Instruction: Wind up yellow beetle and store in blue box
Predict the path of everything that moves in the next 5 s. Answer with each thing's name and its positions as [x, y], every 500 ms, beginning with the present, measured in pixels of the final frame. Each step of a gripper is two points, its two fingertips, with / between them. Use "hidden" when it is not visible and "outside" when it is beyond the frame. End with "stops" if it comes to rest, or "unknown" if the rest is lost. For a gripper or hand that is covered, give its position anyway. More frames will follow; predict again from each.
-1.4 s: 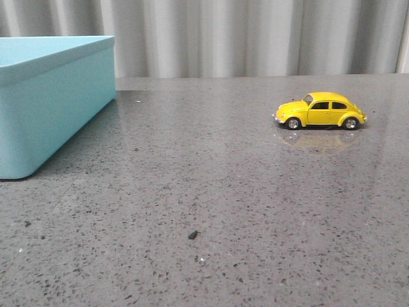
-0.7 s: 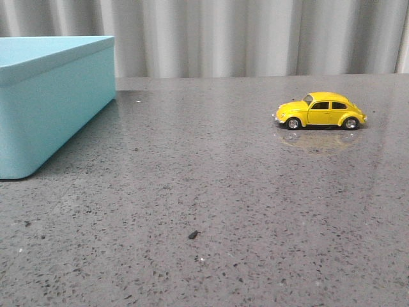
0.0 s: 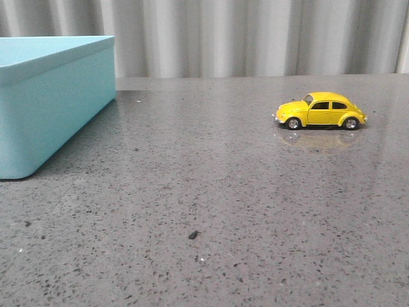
robot's right gripper: outside outside outside outside outside outside outside outside outside [366, 19]/[366, 19] [318, 48]/[318, 48]

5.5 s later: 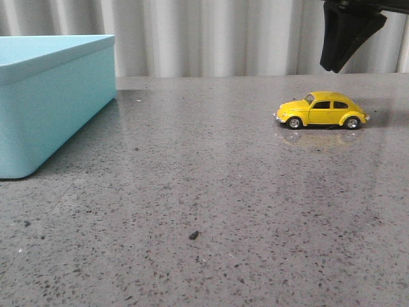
yellow toy beetle car: [321, 112] [321, 112] [319, 112] [325, 112] [349, 111] [361, 111] [327, 110] [230, 112] [147, 112] [132, 113] [132, 113]
robot's right gripper: [310, 70]/[310, 70] [306, 87]/[306, 87] [303, 92]/[303, 92] [308, 94]/[308, 94] [329, 95]/[329, 95] [347, 96]/[347, 96] [326, 21]/[326, 21] [311, 12]/[311, 12] [310, 11]/[310, 11] [310, 11]/[310, 11] [307, 8]/[307, 8]

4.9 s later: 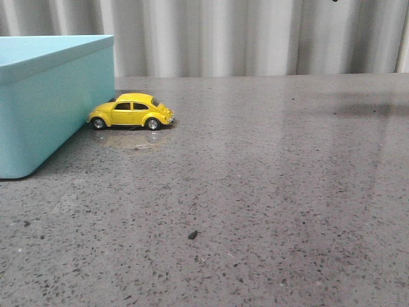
robot's left gripper: outside outside outside outside outside [134, 10]/[139, 36] [139, 71]/[140, 98] [129, 87]/[130, 113] [133, 96]/[133, 122] [140, 97]/[140, 121] [141, 100]/[141, 116]
robot's right gripper: [308, 9]/[308, 9] outside outside outside outside outside outside stops

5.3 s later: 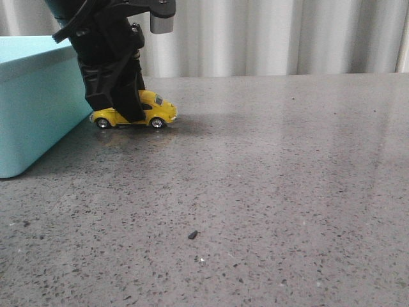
yellow toy beetle car: [134, 110] [144, 68] hidden hidden hidden [10, 56] hidden hidden hidden hidden hidden
robot's left gripper: [142, 98]/[141, 114] [150, 55]/[151, 69] outside/[156, 8] outside outside [26, 48]/[36, 52] [36, 77]/[46, 81] [34, 78]/[48, 82] [32, 76]/[47, 81] [26, 13]/[37, 14] outside

